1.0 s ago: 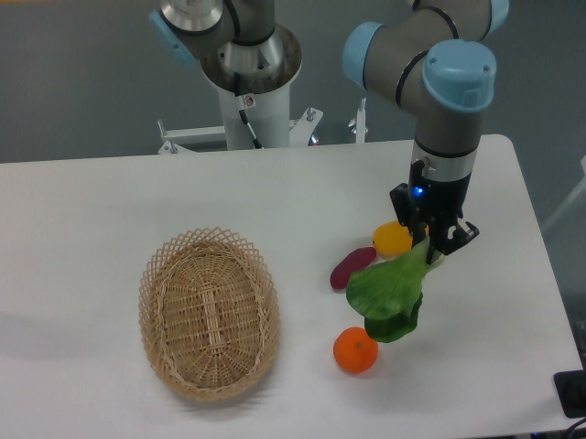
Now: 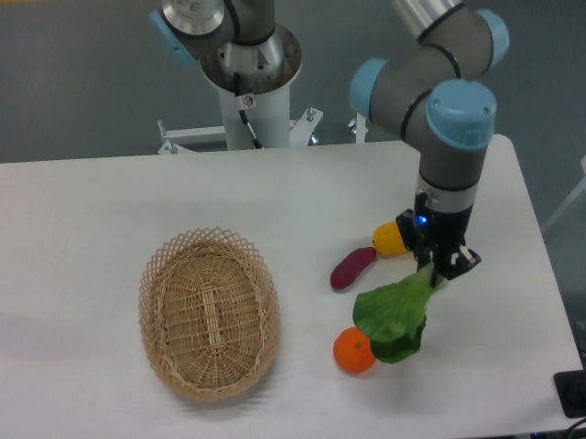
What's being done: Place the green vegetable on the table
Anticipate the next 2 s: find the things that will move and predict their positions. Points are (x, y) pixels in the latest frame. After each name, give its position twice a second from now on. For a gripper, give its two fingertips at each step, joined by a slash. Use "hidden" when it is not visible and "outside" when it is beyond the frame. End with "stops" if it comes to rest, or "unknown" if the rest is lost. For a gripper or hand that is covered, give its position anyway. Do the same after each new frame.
green leafy bok choy: (396, 314) (410, 315) (422, 317) (430, 326) (430, 326)
gripper: (436, 280)/(421, 269) (457, 303)/(444, 291) (460, 292)/(447, 280) (481, 300)/(443, 269) (539, 278)/(488, 249)

